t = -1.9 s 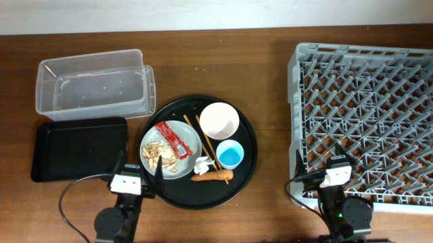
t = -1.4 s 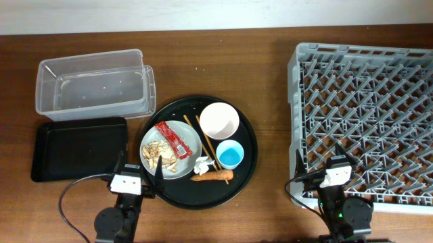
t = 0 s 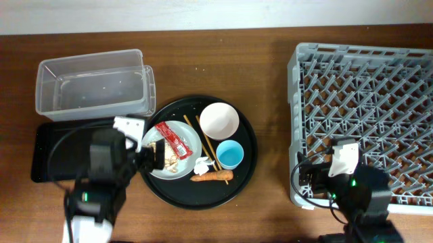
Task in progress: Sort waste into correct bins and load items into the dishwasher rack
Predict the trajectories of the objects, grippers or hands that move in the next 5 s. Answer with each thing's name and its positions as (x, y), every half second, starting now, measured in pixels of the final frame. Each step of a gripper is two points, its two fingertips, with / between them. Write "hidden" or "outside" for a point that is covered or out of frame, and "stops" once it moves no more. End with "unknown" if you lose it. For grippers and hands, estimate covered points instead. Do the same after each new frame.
red wrapper: (173, 140) (174, 141) (176, 141) (178, 140) (156, 117) (116, 79) (112, 76) (116, 82) (121, 87) stops
robot's left gripper: (126, 136)/(162, 140) (143, 131)/(176, 131) (159, 137)/(185, 132) (161, 133)/(183, 128) (177, 131)/(178, 131) (124, 76)/(124, 76) (97, 73)/(127, 62) (166, 142)/(197, 143) (185, 162)/(207, 166) (199, 168)/(199, 168) (163, 103)/(163, 103)
robot's right gripper: (299, 154)/(334, 149) (294, 155)/(327, 152) (294, 158)/(327, 154) stops

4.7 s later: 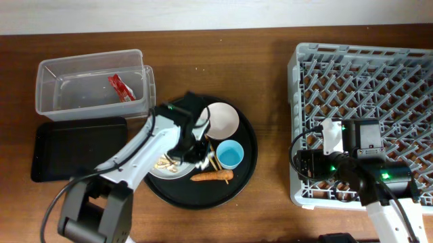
crumpled white tissue: (202, 161) hidden hidden (110, 100) stops
blue cup: (230, 154) (230, 154) (230, 154) (230, 154) (230, 154) (227, 154) (228, 143) (244, 133) (256, 126) (259, 125) (259, 124)
carrot: (212, 175) (212, 175) (212, 175) (212, 175) (212, 175) (212, 175) (212, 184) (212, 188) stops
robot's left gripper: (199, 162)/(199, 162) (125, 79)/(125, 79) (115, 87)/(134, 82) (192, 127)/(211, 129) (205, 150)/(222, 155) (216, 152)/(218, 152) (218, 142)/(218, 142) (232, 118)/(232, 118) (248, 124)/(248, 124) stops
robot's right gripper: (295, 159)/(327, 156) (295, 159)/(327, 156) (294, 159)/(327, 156) (313, 162)/(350, 168) (318, 163)/(355, 171) (317, 163)/(355, 171) (317, 150)/(353, 161) (264, 145)/(279, 127) (263, 142)/(268, 124) stops

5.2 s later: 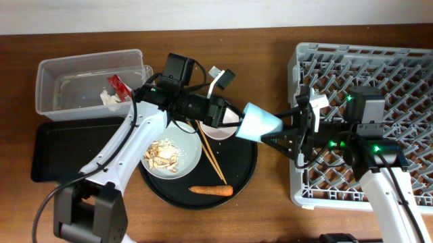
blue cup: (258, 124) (262, 124) (308, 121) (380, 137) (404, 157) (395, 166) stops
pink bowl: (219, 121) (219, 121) (219, 121) (219, 121) (219, 121) (219, 121) (219, 121) (219, 121) (219, 121) (241, 107) (312, 85)
robot's left gripper: (250, 121)/(250, 121) (236, 122)/(245, 122) (158, 121)/(175, 119) (155, 121)/(172, 119) (155, 121)/(172, 119) (154, 121)/(173, 119) (150, 123)/(173, 121) (128, 130)/(152, 126) stops
robot's right gripper: (264, 139)/(267, 123) (265, 136)/(271, 125) (300, 131)/(316, 128) (387, 138)/(404, 148) (400, 156)/(411, 169) (403, 141)/(420, 163) (331, 110)/(348, 117) (237, 109)/(254, 104) (231, 119)/(240, 117) (238, 122)/(238, 122) (346, 75)/(346, 75)

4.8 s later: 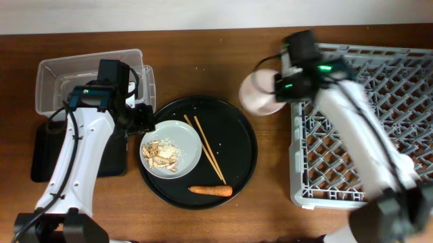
pink bowl: (262, 92) (388, 73) hidden (414, 99) hidden hidden (394, 115) stops
wooden chopstick: (210, 150) (210, 150) (210, 150) (210, 150) (210, 150) (210, 150) (210, 150) (210, 150) (214, 149) (223, 144) (260, 135)
robot's left gripper: (125, 131)/(151, 126) (125, 131)/(152, 126) (125, 131)/(152, 126) (126, 131)/(152, 126) (127, 131)/(153, 126) (124, 133)/(157, 126) (102, 146)/(136, 133) (99, 147)/(132, 133) stops
robot's right gripper: (284, 91)/(284, 91) (425, 83)/(425, 83) outside (424, 106)/(424, 106) (393, 125)/(406, 127) (318, 107)/(353, 113) (217, 146)/(239, 134) (206, 153)/(226, 142) (210, 153)/(227, 146) (219, 150)/(219, 149) (295, 117)/(295, 117)

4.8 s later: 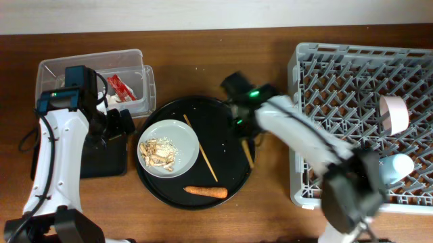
wooden chopstick: (241, 132) (289, 139) (308, 142) stops
wooden chopstick: (200, 148) (200, 148) (200, 148) (200, 148) (204, 146) (217, 135) (263, 122) (310, 130) (308, 138) stops
robot's left gripper: (99, 147)/(132, 133) (99, 147)/(132, 133) (99, 148)/(132, 133) (99, 148)/(132, 133) (99, 148)/(132, 133) (99, 148)/(132, 133) (99, 148)/(132, 133) (101, 147)/(134, 132) (163, 130)/(196, 129) (193, 150)/(207, 150) (196, 150)/(196, 150)
robot's right gripper: (236, 137)/(237, 137) (313, 135)/(313, 135) (300, 120)/(312, 121) (206, 161)/(228, 149) (201, 163)/(218, 152) (214, 156)/(214, 155) (290, 116)/(291, 116) (305, 143)/(310, 144) (302, 138)/(339, 141) (299, 140)/(335, 143) (299, 142)/(333, 145)

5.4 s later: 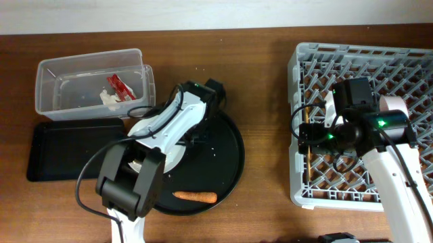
pale grey plate: (156, 145) (120, 134) (94, 133) (95, 128) (93, 127) (109, 125) (175, 122) (196, 140) (198, 142) (200, 145) (201, 147)
robot's left gripper: (185, 147)/(185, 147) (155, 129)/(155, 129) (117, 120)/(117, 120) (95, 115)/(95, 115) (94, 114)/(94, 114) (95, 115)/(95, 115) (197, 119)/(197, 119) (220, 148)/(225, 150) (101, 118)/(138, 107) (92, 123)/(128, 108) (92, 123)/(128, 108)
robot's right gripper: (299, 142)/(333, 146) (299, 143)/(334, 147) (300, 144)/(333, 147) (300, 145)/(333, 149) (301, 147)/(333, 150) (301, 147)/(333, 150) (301, 147)/(333, 150) (301, 147)/(333, 150) (258, 128)/(286, 121) (216, 153)/(235, 151) (231, 147)/(231, 147)

